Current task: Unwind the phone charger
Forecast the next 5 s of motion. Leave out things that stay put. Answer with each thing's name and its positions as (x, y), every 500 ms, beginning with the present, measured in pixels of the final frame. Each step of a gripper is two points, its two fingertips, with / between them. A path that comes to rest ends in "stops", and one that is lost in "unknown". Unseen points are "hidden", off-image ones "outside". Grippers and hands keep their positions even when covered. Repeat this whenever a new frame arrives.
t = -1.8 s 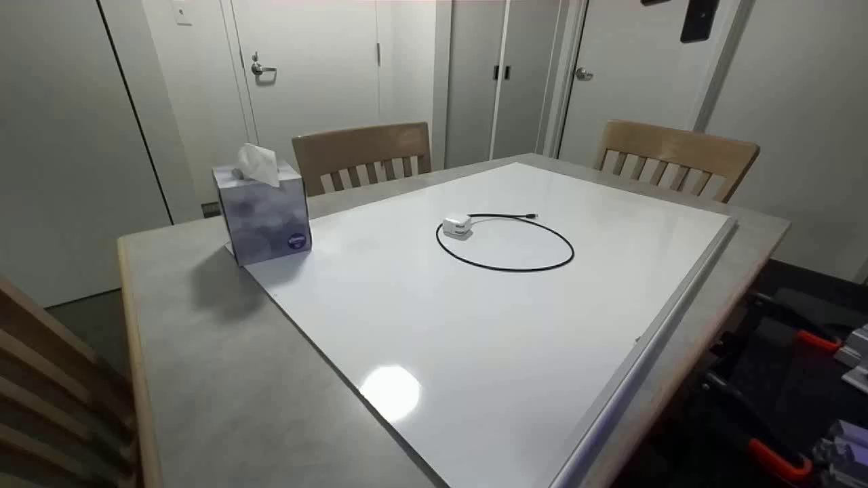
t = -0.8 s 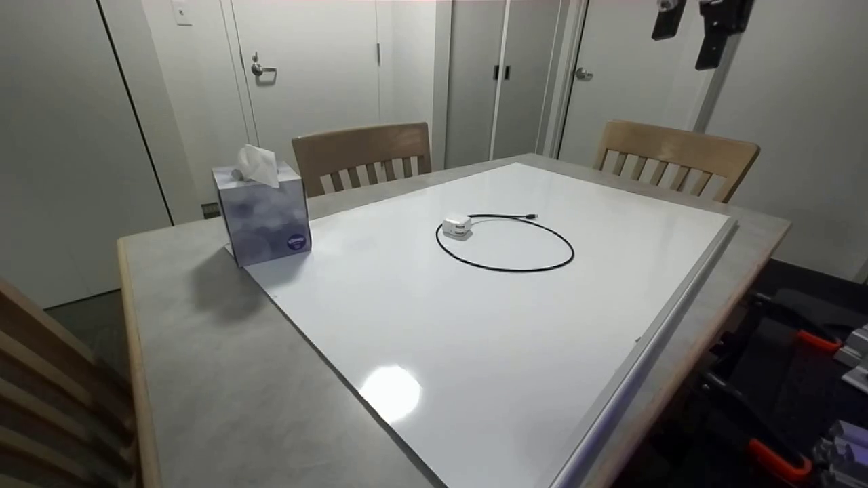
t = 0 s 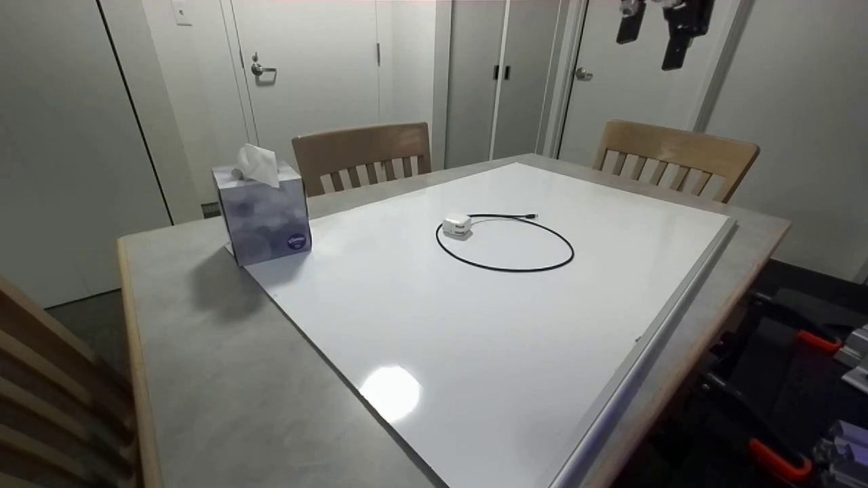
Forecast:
gripper: (670, 67)/(630, 42) (594, 86)/(562, 67) (596, 85)/(560, 61) (555, 91)/(502, 74) (544, 95)/(489, 81) (540, 109)/(485, 101) (514, 131)/(461, 127) (516, 131)/(463, 132) (511, 139)/(460, 150) (511, 151)/(462, 168) (497, 164)/(449, 182)

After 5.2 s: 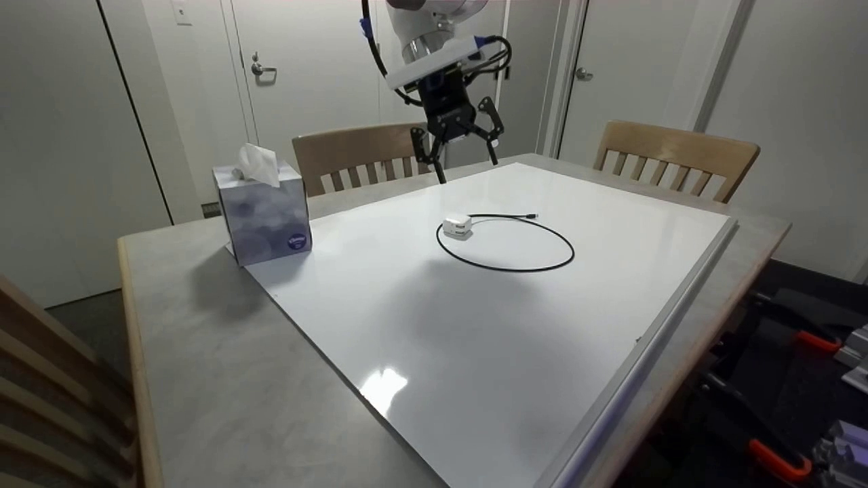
gripper: (494, 167)/(446, 184) (477, 170)/(432, 180) (460, 185)/(419, 186) (464, 197)/(423, 194) (476, 204)/(434, 199) (486, 206)/(445, 197) (478, 211)/(439, 197) (474, 223)/(435, 206) (479, 219)/(439, 203) (479, 227)/(440, 209) (484, 231)/(444, 214)

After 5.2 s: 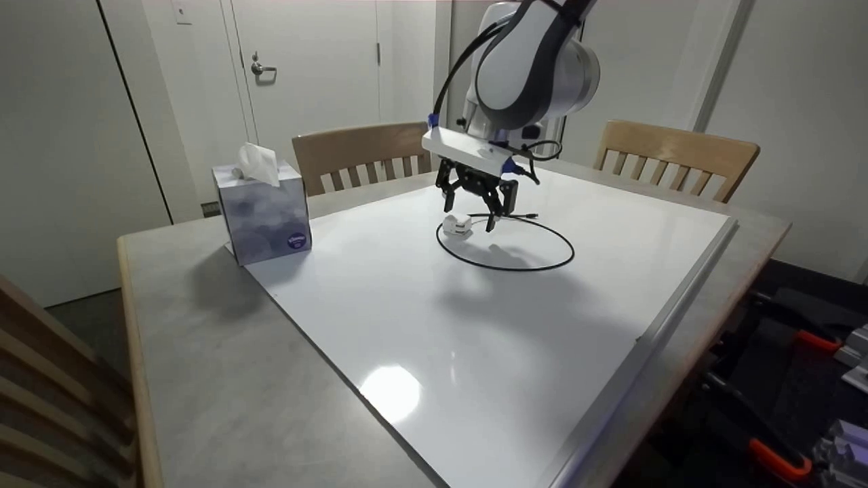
white charger with black cable: (494, 239) (494, 239) (494, 239) (494, 239) (498, 238) (502, 237) (509, 237) (512, 238) (519, 239) (528, 240) (537, 242)
gripper: (487, 229)/(449, 212) (490, 226)/(452, 209) (486, 226)/(448, 209) (475, 234)/(443, 219) (469, 234)/(447, 223) (479, 231)/(457, 223) (503, 224)/(480, 218) (504, 225)/(481, 219) (523, 225)/(502, 219) (543, 222)/(527, 215) (550, 224)/(537, 217)

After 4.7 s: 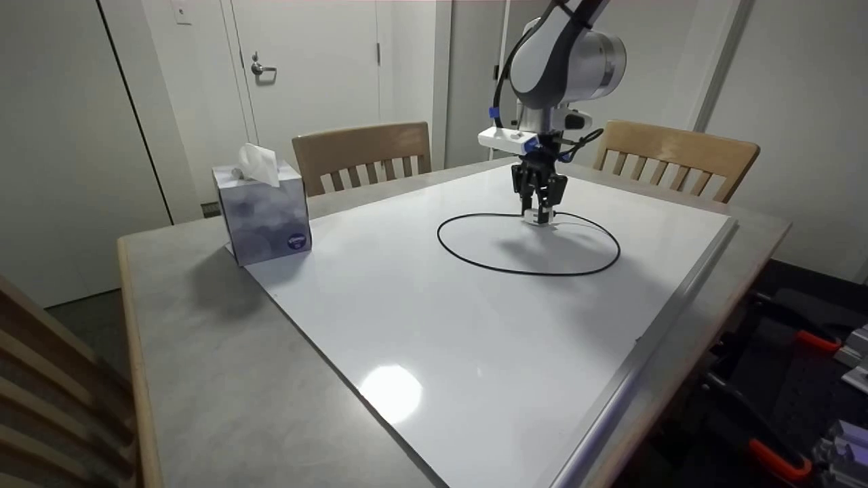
white charger with black cable: (530, 240) (540, 243) (546, 244) (550, 246) (555, 248) (555, 248) (563, 249) stops
gripper: (543, 222)/(527, 215) (556, 224)/(546, 218) (563, 224)/(555, 218) (570, 223)/(568, 217) (578, 222)/(585, 216) (578, 222)/(586, 216) (604, 218)/(619, 215) (606, 219)/(622, 216) (616, 219)/(635, 217) (620, 218)/(640, 217) (622, 217)/(643, 217)

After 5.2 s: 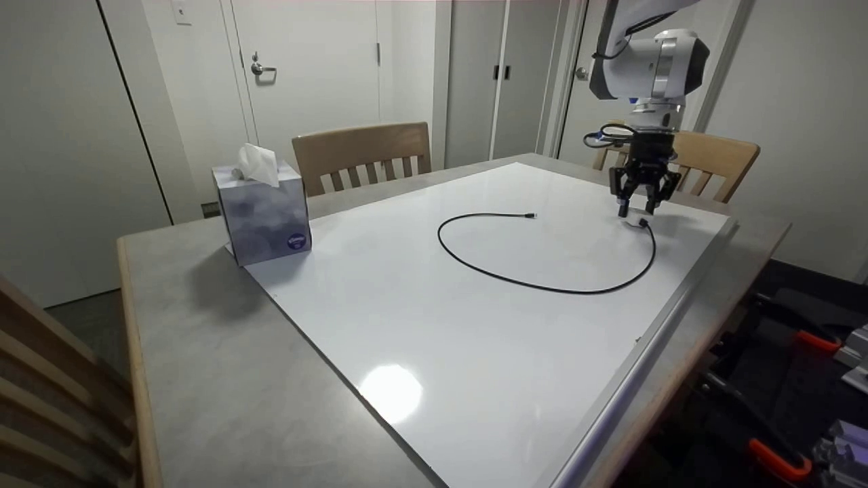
gripper: (627, 217)/(650, 218) (640, 219)/(668, 220) (633, 213)/(675, 212) (621, 195)/(655, 194) (625, 194)/(645, 192) (626, 193)/(640, 192) (594, 189)/(599, 178) (583, 185)/(585, 173) (563, 187)/(563, 175) (549, 196)/(545, 184) (543, 209)/(534, 195)

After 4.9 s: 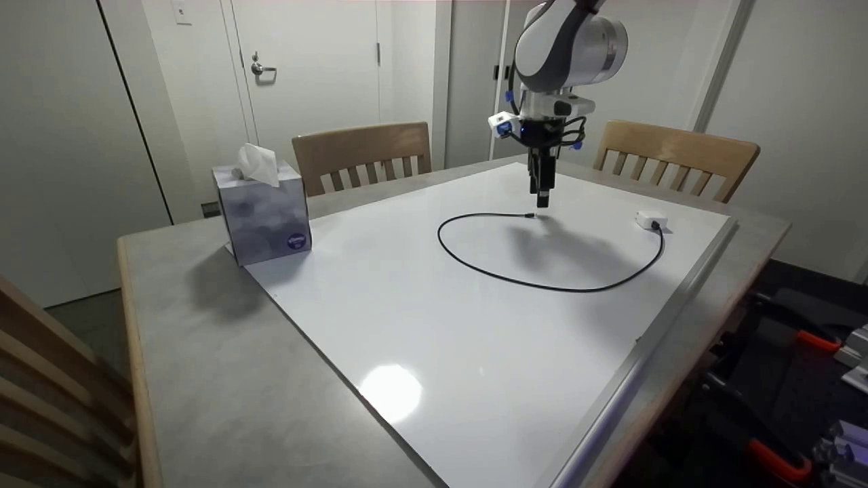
white charger with black cable: (570, 249) (570, 249) (570, 249) (570, 249) (570, 249) (570, 248) (571, 247) (572, 246) (569, 241) (566, 239) (555, 235)
gripper: (543, 207)/(535, 194) (537, 216)/(529, 199) (534, 216)/(528, 204) (530, 218)/(525, 205) (527, 219)/(523, 210) (525, 215)/(524, 213) (525, 208)/(524, 207) (529, 203)/(528, 202) (503, 182)/(502, 180) (487, 174)/(486, 173) (450, 157)/(449, 155)

